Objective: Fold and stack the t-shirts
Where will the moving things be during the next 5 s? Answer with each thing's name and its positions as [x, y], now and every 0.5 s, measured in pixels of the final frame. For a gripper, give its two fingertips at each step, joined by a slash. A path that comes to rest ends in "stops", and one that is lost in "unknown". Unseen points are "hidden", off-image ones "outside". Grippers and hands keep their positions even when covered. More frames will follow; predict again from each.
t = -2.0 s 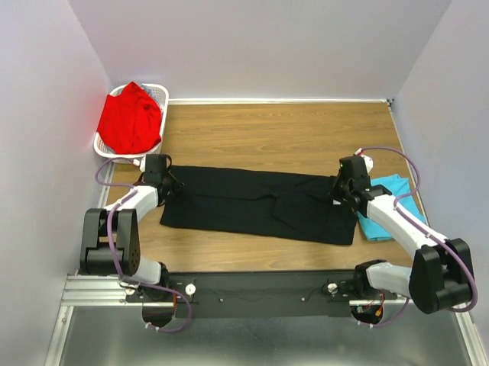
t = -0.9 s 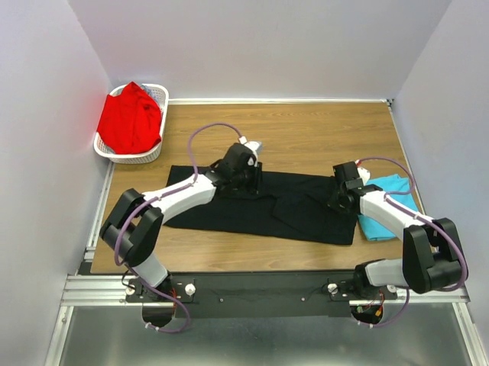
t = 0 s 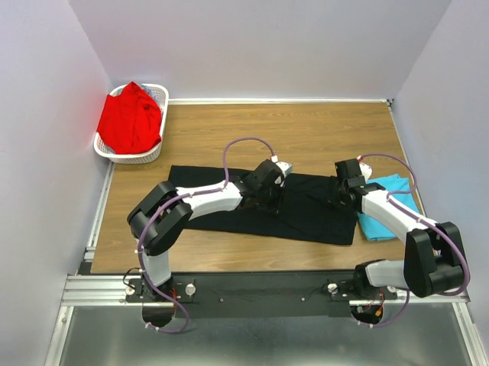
robot's right gripper: [333, 201]/[334, 202] [336, 198]/[336, 198] [332, 196]/[340, 200] [332, 202]/[339, 206] [337, 202]/[337, 202] [337, 201]/[341, 204] [324, 213]/[330, 216] [316, 229]/[322, 233] [317, 236]/[323, 239] [318, 233]/[318, 233] [317, 225]/[317, 225]

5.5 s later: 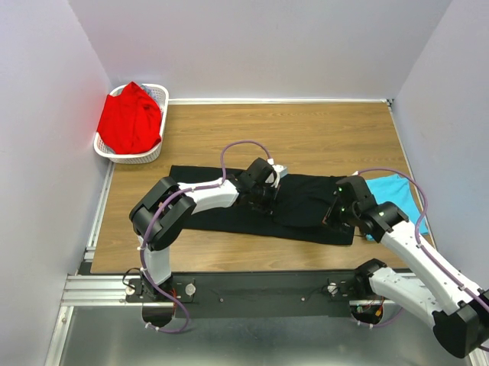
black t-shirt: [258, 204] [258, 204] [258, 204] [258, 202] [257, 198] [267, 186] [267, 184] [267, 184] [273, 177] stops
robot's left gripper: [278, 214]/[278, 214] [278, 214]/[278, 214] [271, 206]/[272, 207] [245, 203]/[245, 203] [250, 205]/[250, 205] [294, 194]/[294, 194] [275, 173]/[275, 173] [257, 206]/[257, 206] [273, 207]/[273, 207] [267, 186]/[268, 186] [236, 211]/[239, 211]
robot's right gripper: [320, 222]/[320, 222] [315, 222]/[315, 222] [309, 213]/[323, 220] [305, 198]/[319, 204] [294, 161]/[307, 166] [268, 126]/[281, 129] [264, 123]/[280, 125] [278, 130]/[296, 132] [275, 132]/[293, 133] [279, 122]/[299, 123] [291, 198]/[307, 201]

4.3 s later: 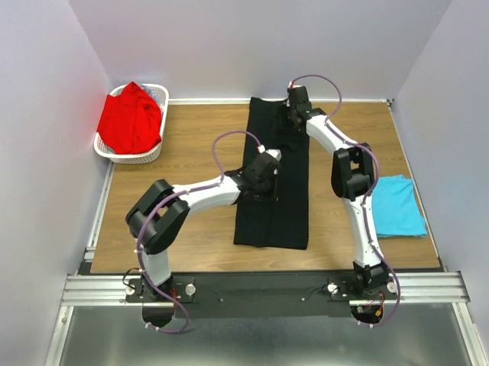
black t-shirt: [275, 175] [275, 175] [275, 175] [275, 175] [275, 175] [275, 175] [275, 175] [276, 180] [277, 187] [277, 171] [278, 159]
robot's left gripper: [277, 197]/[277, 197] [241, 200]/[243, 200] [237, 221]/[242, 221] [236, 234]/[241, 234] [239, 236]/[246, 236] [236, 239]/[246, 238] [236, 242]/[241, 241] [239, 243]/[239, 243] [248, 249]/[248, 249] [250, 198]/[250, 198] [255, 168]/[255, 168]
robot's right gripper: [275, 127]/[294, 127] [293, 154]/[312, 157] [299, 222]/[313, 226] [301, 240]/[311, 243] [303, 245]/[308, 247] [306, 246]/[306, 246] [306, 245]/[306, 245] [305, 246]/[305, 246] [296, 249]/[296, 249] [295, 195]/[295, 195] [301, 173]/[301, 173]

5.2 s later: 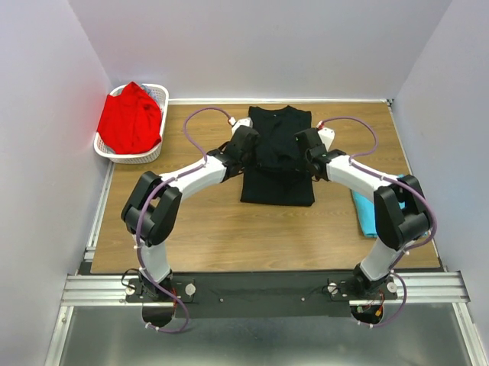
robot's left gripper: [255, 161]/[255, 161] [252, 152]/[252, 152] [245, 140]/[249, 139] [268, 160]/[268, 160] [272, 171]/[272, 171] [287, 165]/[287, 165] [302, 163]/[302, 163] [295, 155]/[295, 155] [294, 154]/[294, 154] [281, 150]/[281, 150] [277, 169]/[277, 169]
robot's right gripper: [304, 168]/[304, 168] [302, 156]/[302, 156] [302, 146]/[318, 154] [296, 154]/[307, 159] [294, 150]/[304, 155] [304, 142]/[314, 149] [302, 147]/[304, 148] [300, 155]/[301, 156] [299, 149]/[300, 150] [303, 159]/[304, 160] [297, 159]/[300, 160]

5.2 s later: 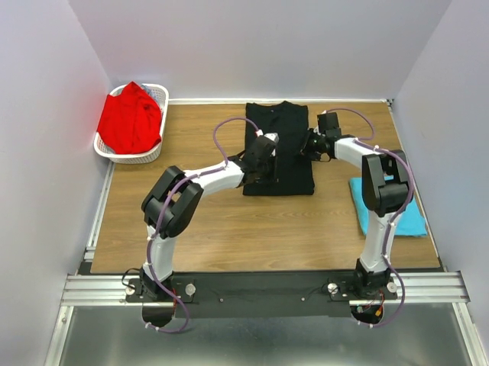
black t-shirt: [278, 149] [279, 147] [279, 147] [279, 150] [278, 165] [278, 184] stops
robot's left gripper: [277, 179]/[277, 179] [273, 185]/[273, 185] [272, 164]/[272, 164] [258, 174]/[258, 174] [252, 190]/[252, 190] [246, 212]/[246, 212] [250, 175]/[250, 175] [253, 181]/[253, 181] [252, 180]/[252, 180] [231, 183]/[234, 182] [226, 226]/[232, 225]
robot's right gripper: [295, 155]/[298, 156] [293, 151]/[301, 155] [298, 142]/[310, 147] [295, 173]/[307, 177] [295, 197]/[308, 201] [298, 217]/[310, 222] [297, 191]/[302, 192] [300, 186]/[305, 187] [303, 185]/[311, 188] [303, 180]/[319, 185] [308, 225]/[321, 232]

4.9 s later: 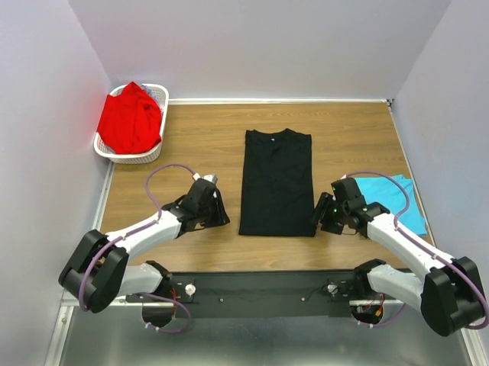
black t-shirt: [277, 184] [277, 184] [278, 184] [278, 186] [275, 190] [277, 191] [278, 191] [279, 187] [281, 179] [281, 175] [281, 175]
robot's left gripper: [224, 221]/[230, 220] [237, 230]/[244, 229] [240, 230]/[246, 230] [246, 232]/[246, 232] [246, 243]/[246, 243] [245, 239]/[245, 239] [240, 203]/[240, 203] [242, 178]/[242, 178] [251, 151]/[251, 151] [240, 136]/[246, 135] [251, 149]/[256, 148]
robot's right gripper: [308, 221]/[321, 227] [308, 230]/[320, 236] [307, 229]/[316, 235] [311, 232]/[311, 232] [311, 234]/[311, 234] [320, 223]/[320, 223] [322, 201]/[322, 201] [316, 180]/[316, 180] [317, 155]/[317, 156] [307, 143]/[324, 151] [310, 153]/[324, 159]

